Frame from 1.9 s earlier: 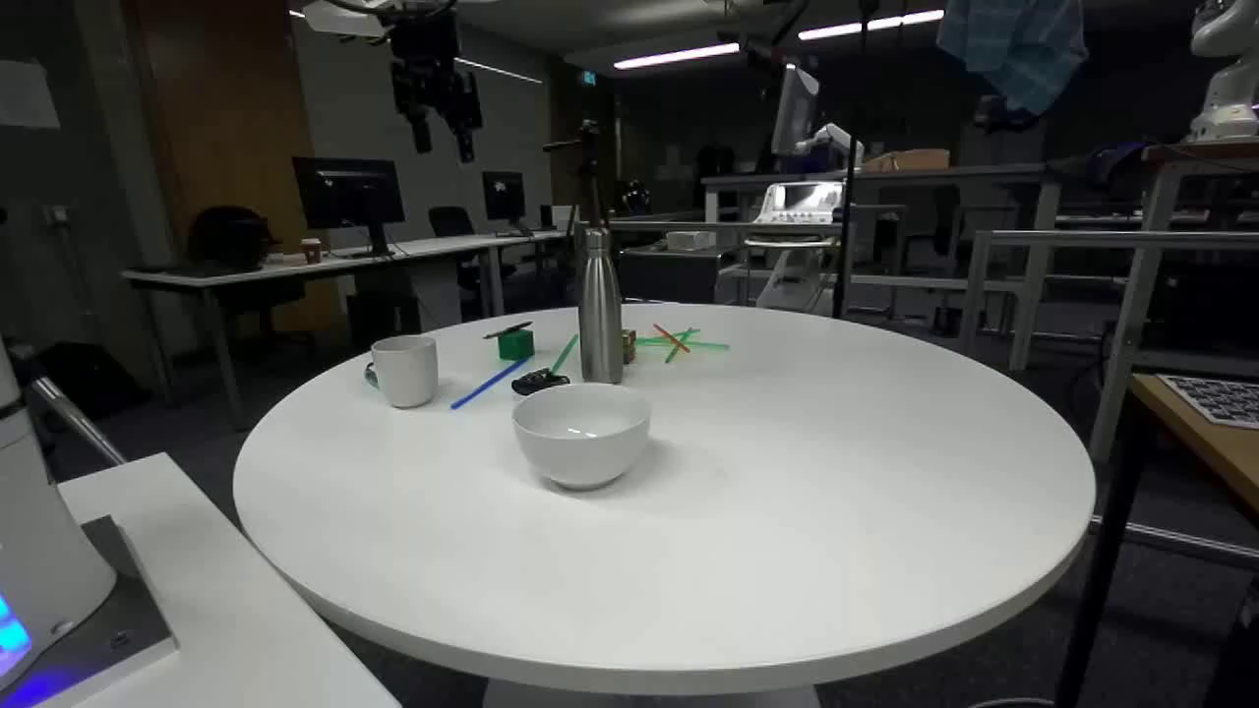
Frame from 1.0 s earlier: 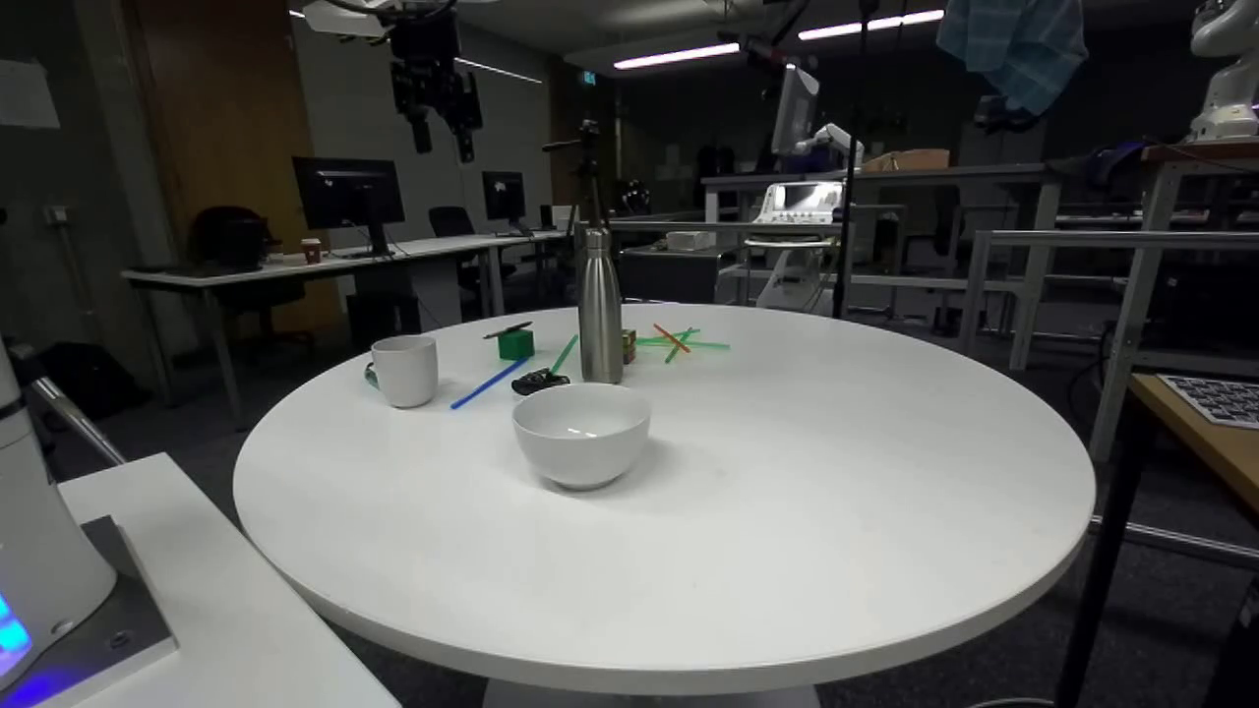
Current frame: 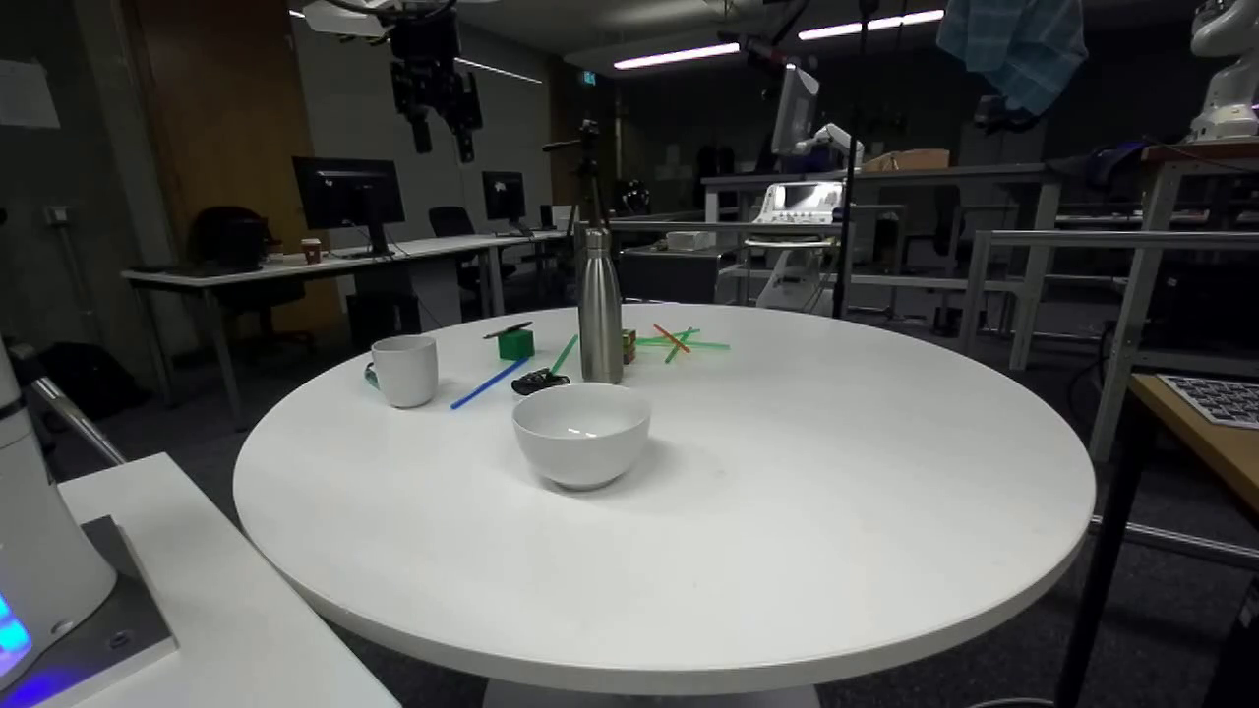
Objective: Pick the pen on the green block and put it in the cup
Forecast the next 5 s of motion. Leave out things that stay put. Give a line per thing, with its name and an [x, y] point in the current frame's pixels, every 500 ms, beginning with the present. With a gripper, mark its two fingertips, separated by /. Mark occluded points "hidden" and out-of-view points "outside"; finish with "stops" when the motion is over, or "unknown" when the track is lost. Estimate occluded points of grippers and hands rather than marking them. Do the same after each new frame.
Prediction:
gripper: [467, 167]/[428, 154] [467, 167]/[428, 154] [470, 180]/[429, 165] [484, 195]/[441, 178] [496, 209]/[454, 194] [511, 236]/[467, 229] [513, 247]/[470, 240] [514, 266]/[473, 258] [513, 288]/[473, 279] [504, 300]/[464, 289] [504, 300]/[464, 289]

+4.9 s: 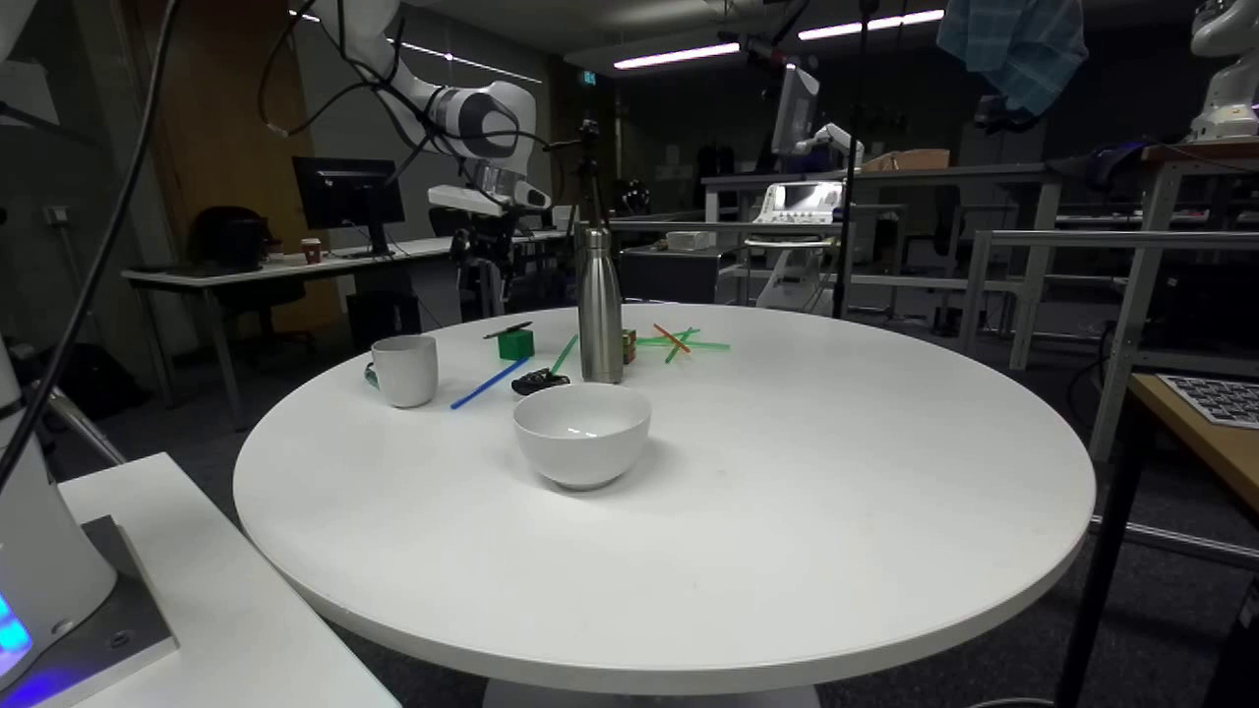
gripper: [504, 300]/[464, 289] [503, 304]/[464, 293] [499, 311]/[460, 300] [496, 312]/[456, 301] [497, 321]/[457, 311] [499, 324]/[460, 317] [505, 320]/[466, 313] [508, 320]/[469, 313] [507, 325]/[469, 318] [504, 330]/[466, 323] [502, 337]/[463, 329]

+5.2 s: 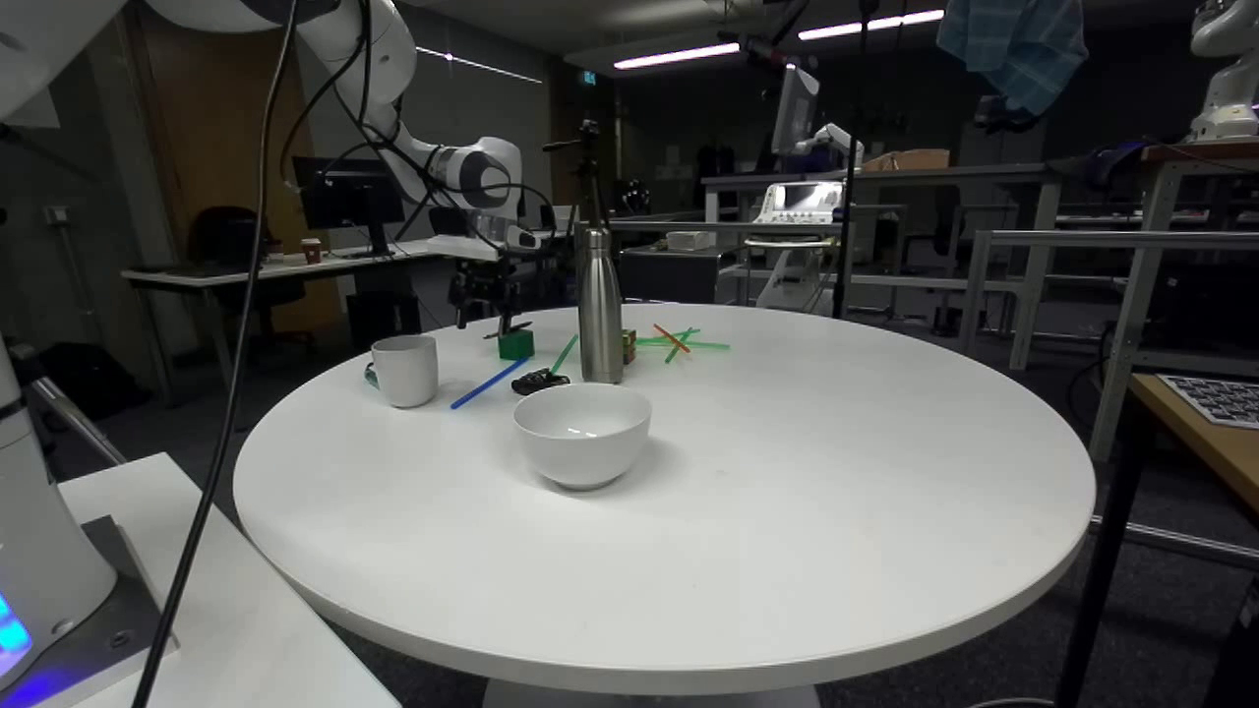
gripper: [502, 336]/[464, 328] [507, 333]/[468, 325] [509, 334]/[472, 326] [509, 336]/[473, 328] [507, 347]/[472, 339] [505, 350]/[470, 342] [506, 346]/[470, 338] [503, 348]/[473, 341] [489, 351]/[480, 349] stops

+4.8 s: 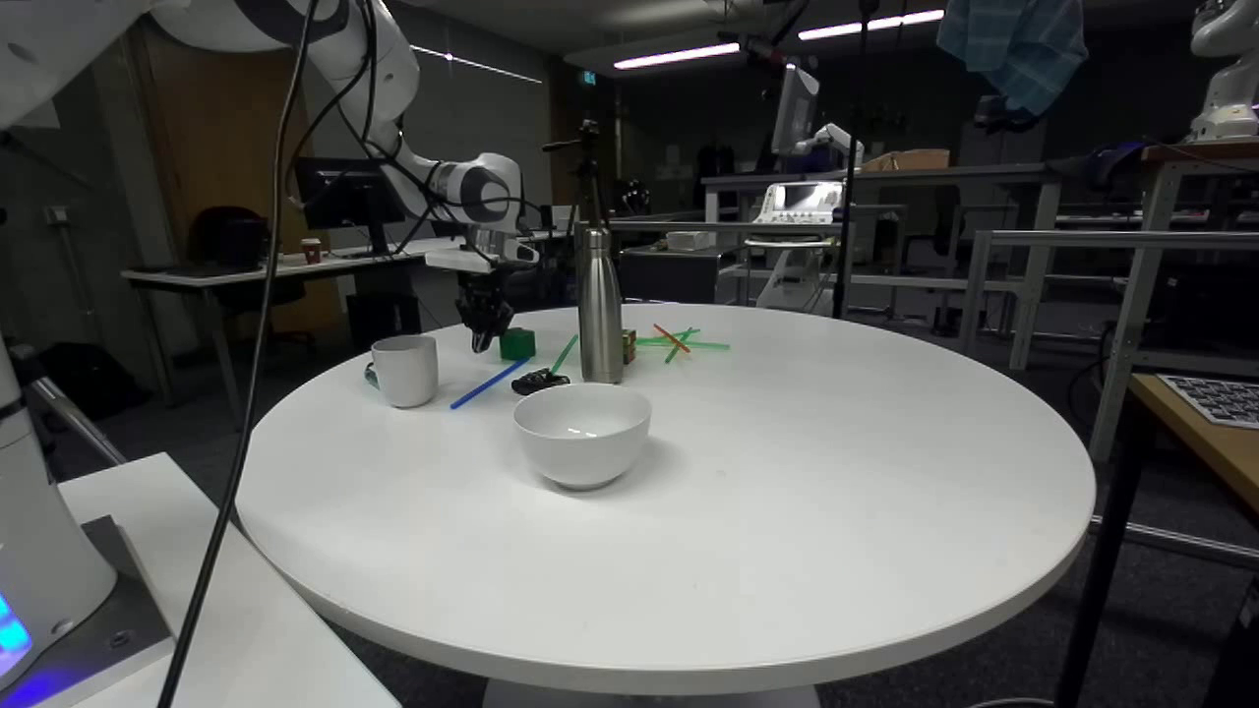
black pen: [498, 332] [495, 319] [483, 304] [475, 301] [462, 304] [444, 307] [424, 314] [416, 316] [415, 317] [415, 317] [402, 321]
gripper: [482, 352]/[480, 351] [481, 339]/[479, 338] [471, 322]/[469, 322] [464, 316]/[462, 316] [451, 321]/[449, 320] [432, 322]/[430, 322] [410, 326]/[408, 326] [399, 329]/[397, 329] [399, 330]/[397, 329] [398, 331]/[396, 330] [388, 337]/[386, 337]

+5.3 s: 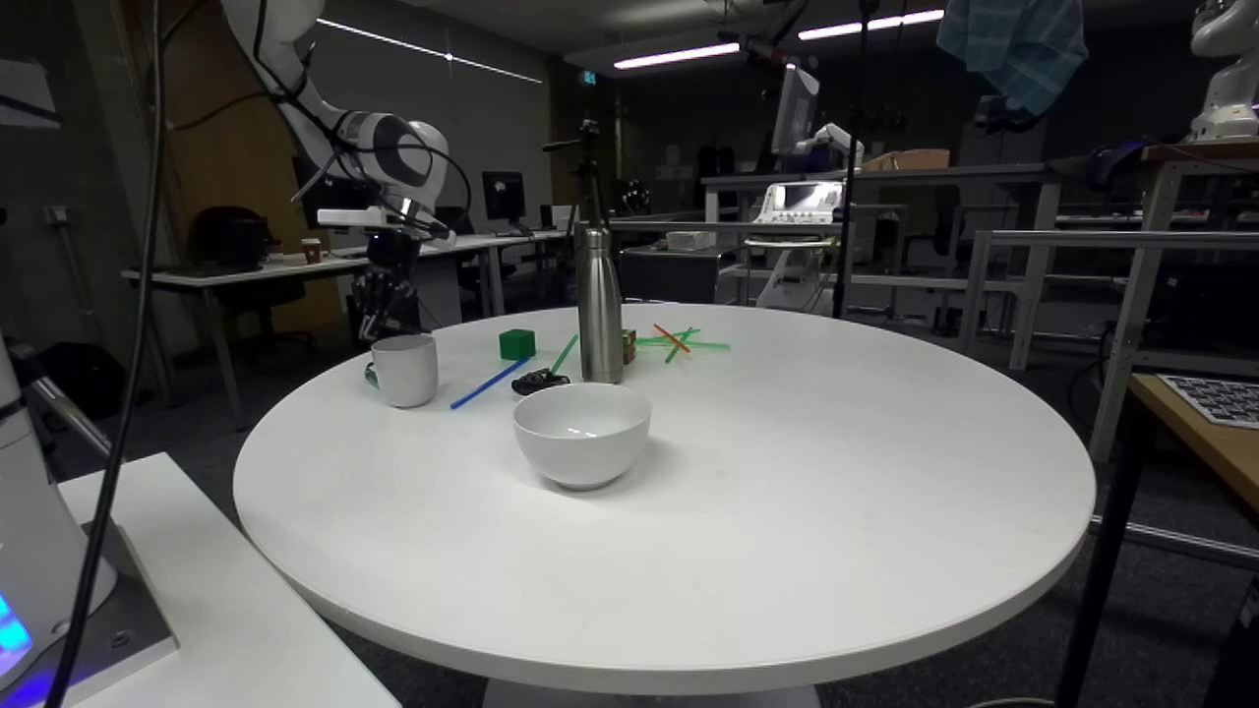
black pen: [393, 324] [378, 313] [362, 302] [337, 288] [323, 280] [322, 283] [323, 292] [328, 299] [333, 302] [337, 314] [344, 321]
gripper: [372, 340]/[370, 339] [357, 336]/[354, 336] [332, 315]/[330, 314] [296, 292]/[294, 292] [276, 283]/[274, 282] [276, 285]/[274, 285] [273, 292]/[271, 292] [275, 298]/[273, 297] [281, 299]/[279, 299] [284, 308]/[282, 308] [290, 316]/[288, 316]

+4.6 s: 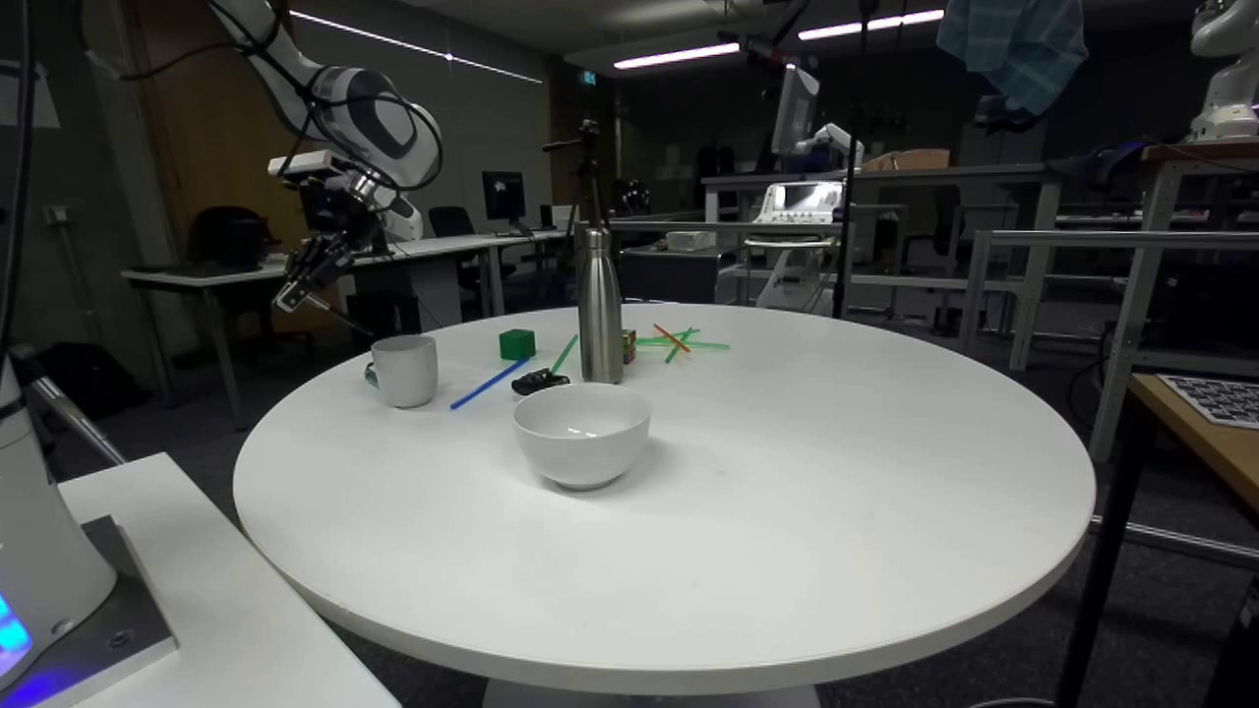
black pen: [338, 317] [346, 322] [350, 325] [354, 327] [356, 330] [366, 331] [375, 332] stops
gripper: [285, 311]/[283, 310] [291, 316]/[290, 316] [297, 316]/[295, 316] [301, 320]/[299, 320] [303, 324]/[301, 324] [316, 321]/[315, 321] [328, 323]/[326, 323] stops

